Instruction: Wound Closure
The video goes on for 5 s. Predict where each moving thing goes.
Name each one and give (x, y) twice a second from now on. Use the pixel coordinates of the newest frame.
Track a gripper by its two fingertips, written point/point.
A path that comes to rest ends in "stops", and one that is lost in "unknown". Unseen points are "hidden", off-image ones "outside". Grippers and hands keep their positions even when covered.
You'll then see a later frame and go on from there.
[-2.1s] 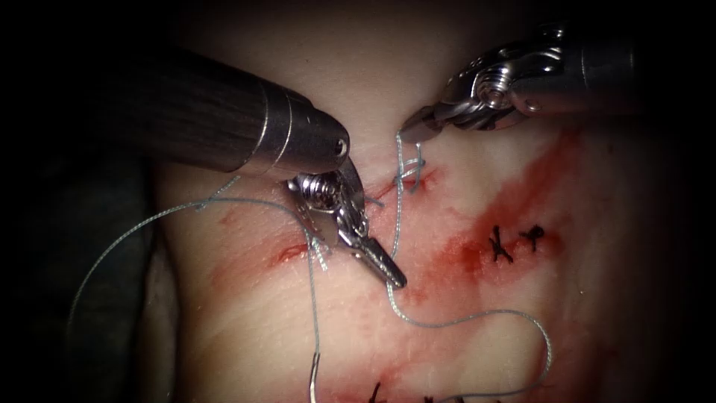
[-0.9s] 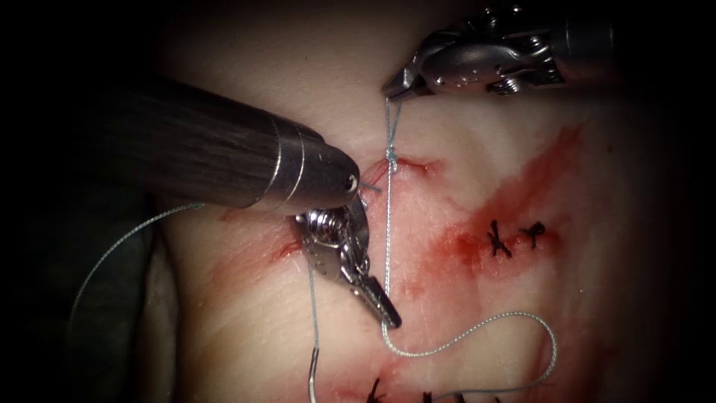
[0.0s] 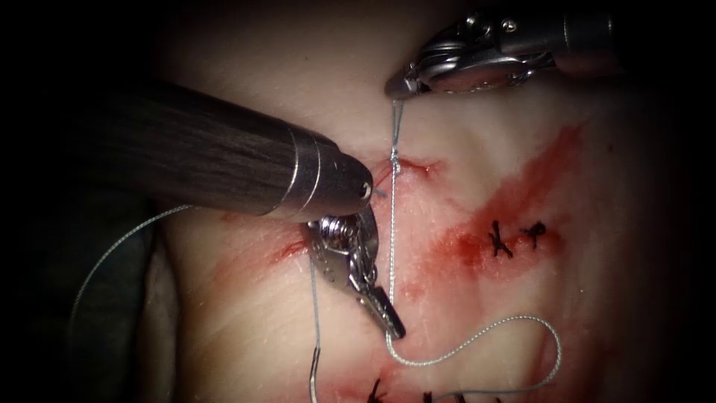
light blue suture thread: (394, 351) (392, 354) (392, 356) (392, 358) (392, 361) (392, 363) (377, 360) (381, 333) (388, 326) (387, 334) (387, 338)
left gripper: (404, 334)/(398, 338) (403, 337)/(397, 341) (402, 340)/(396, 345) (402, 343)/(397, 348) (403, 346)/(397, 351) (403, 349)/(397, 353) (385, 337)/(379, 341) (384, 299)/(378, 304) (392, 294)/(386, 298) (395, 309)/(390, 313) (398, 317)/(392, 322)
right gripper: (388, 94)/(387, 88) (390, 93)/(389, 88) (393, 92)/(392, 87) (396, 92)/(394, 87) (397, 94)/(396, 88) (397, 95)/(396, 89) (437, 85)/(418, 42) (433, 124)/(431, 68) (385, 173)/(401, 122) (367, 175)/(383, 128) (370, 158)/(388, 114)

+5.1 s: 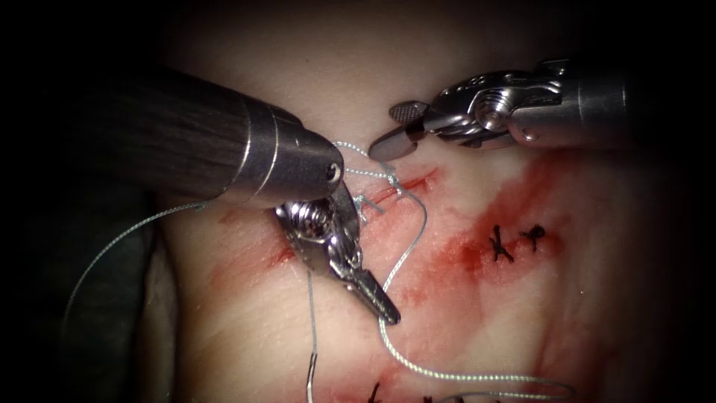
light blue suture thread: (387, 339) (387, 341) (388, 345) (397, 336) (405, 326) (408, 327) (408, 330) (335, 313) (304, 349) (363, 292) (386, 274)
left gripper: (398, 319)/(393, 324) (398, 321)/(393, 326) (401, 324)/(395, 328) (412, 341)/(406, 345) (423, 358)/(417, 363) (426, 379)/(420, 382) (426, 402)/(420, 402) (332, 367)/(326, 371) (307, 303)/(300, 306) (311, 240)/(305, 243) (328, 212)/(322, 215)
right gripper: (370, 154)/(389, 111) (354, 165)/(371, 128) (356, 153)/(359, 147) (369, 123)/(371, 116) (382, 92)/(384, 86) (387, 80)/(389, 62) (389, 73)/(393, 40) (441, 119)/(442, 112) (330, 196)/(331, 187) (332, 213)/(332, 205) (345, 216)/(344, 208)

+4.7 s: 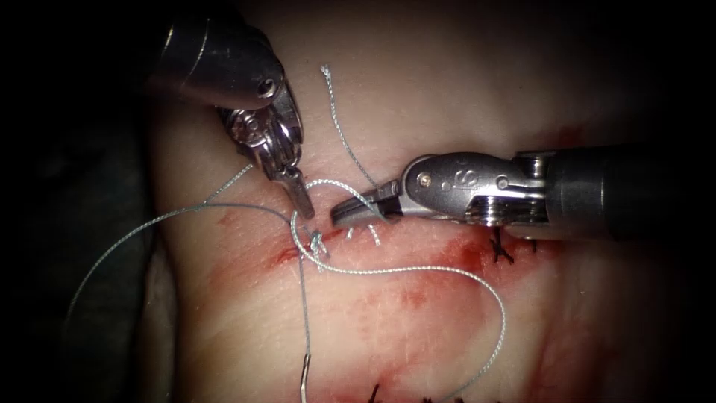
light blue suture thread: (386, 270) (386, 276) (393, 275) (395, 269) (392, 263) (392, 262) (395, 268) (400, 275) (404, 283) (411, 282) (418, 279)
left gripper: (312, 215)/(307, 218) (338, 209)/(332, 213) (354, 209)/(348, 212) (352, 205)/(346, 209) (343, 197)/(338, 200) (345, 197)/(340, 200) (353, 207)/(347, 210) (361, 219)/(356, 222) (370, 230)/(364, 234) (380, 232)/(375, 235) (391, 230)/(386, 234)
right gripper: (332, 219)/(332, 212) (354, 214)/(351, 206) (352, 186)/(351, 178) (352, 176)/(352, 167) (358, 187)/(358, 178) (346, 219)/(346, 211) (341, 210)/(342, 202) (338, 191)/(339, 183) (335, 172)/(337, 164) (335, 163)/(338, 155) (336, 157)/(339, 149)

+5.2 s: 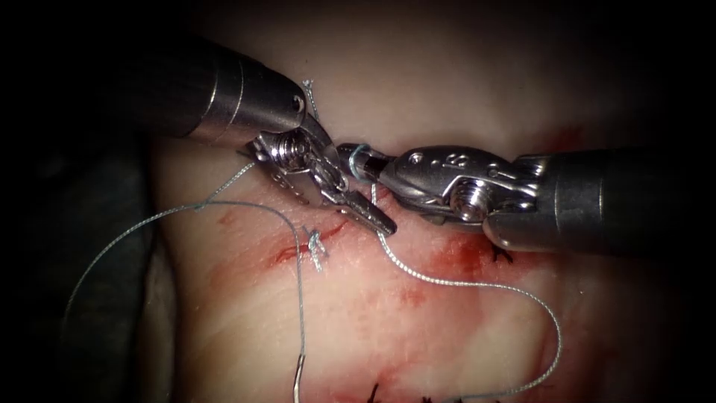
light blue suture thread: (421, 278) (422, 279) (424, 283) (428, 280) (432, 275) (437, 273) (435, 277) (414, 266) (416, 223) (423, 226) (425, 225)
left gripper: (395, 229)/(390, 234) (394, 231)/(390, 236) (395, 235)/(390, 241) (400, 232)/(396, 238) (407, 227)/(402, 232) (414, 225)/(409, 231) (411, 229)/(407, 235) (375, 210)/(370, 216) (351, 159)/(347, 165) (349, 137)/(345, 142) (345, 124)/(340, 129)
right gripper: (337, 154)/(339, 147) (335, 161)/(347, 139) (332, 162)/(349, 133) (337, 154)/(360, 130) (347, 148)/(376, 125) (356, 137)/(374, 125) (366, 133)/(369, 127) (378, 141)/(381, 134) (403, 172)/(406, 165) (408, 206)/(411, 199) (421, 233)/(420, 226)

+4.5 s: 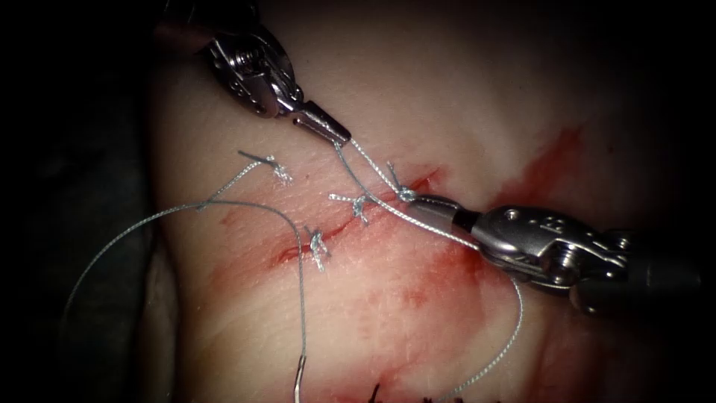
light blue suture thread: (423, 226) (425, 225) (427, 225) (430, 212) (431, 207) (426, 203) (427, 202) (424, 204) (421, 205) (418, 197) (417, 191)
left gripper: (349, 137)/(345, 142) (345, 124)/(340, 129) (341, 112)/(336, 116) (355, 99)/(349, 103) (362, 96)/(357, 101) (369, 89)/(363, 94) (377, 79)/(371, 84) (369, 75)/(364, 80) (366, 74)/(359, 79) (360, 56)/(354, 60) (355, 48)/(349, 52)
right gripper: (408, 206)/(411, 199) (421, 233)/(420, 226) (432, 259)/(430, 252) (436, 270)/(434, 264) (426, 274)/(424, 266) (412, 280)/(411, 271) (407, 279)/(406, 270) (402, 281)/(400, 272) (399, 284)/(397, 275) (409, 318)/(404, 295) (450, 350)/(443, 303)

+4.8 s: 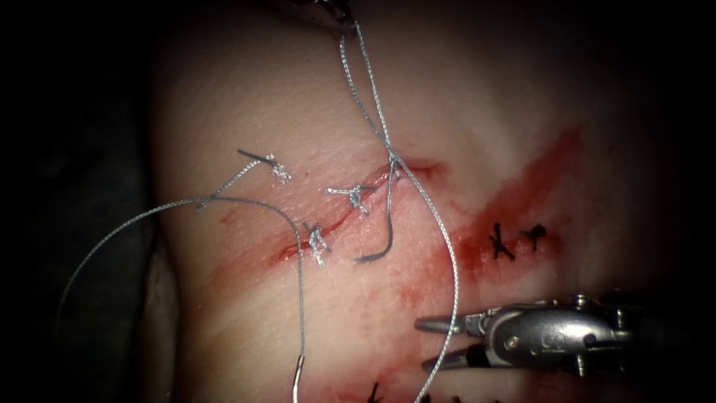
light blue suture thread: (416, 185) (417, 201) (418, 218) (420, 234) (421, 236) (422, 238) (423, 240) (424, 243) (426, 246) stops
left gripper: (354, 29)/(347, 32) (358, 76)/(352, 80) (362, 123)/(357, 128) (366, 170)/(361, 176) (370, 172)/(365, 178) (373, 175)/(369, 180) (377, 177)/(373, 182) (385, 181)/(381, 186) (393, 185)/(389, 190) (399, 188)/(395, 193) (400, 187)/(396, 192)
right gripper: (424, 366)/(416, 324) (489, 325)/(482, 272) (553, 285)/(548, 221) (618, 244)/(614, 169) (537, 228)/(537, 156) (456, 213)/(459, 143) (375, 197)/(381, 130) (363, 197)/(370, 131) (351, 197)/(358, 131) (341, 194)/(348, 135) (339, 180)/(344, 150)

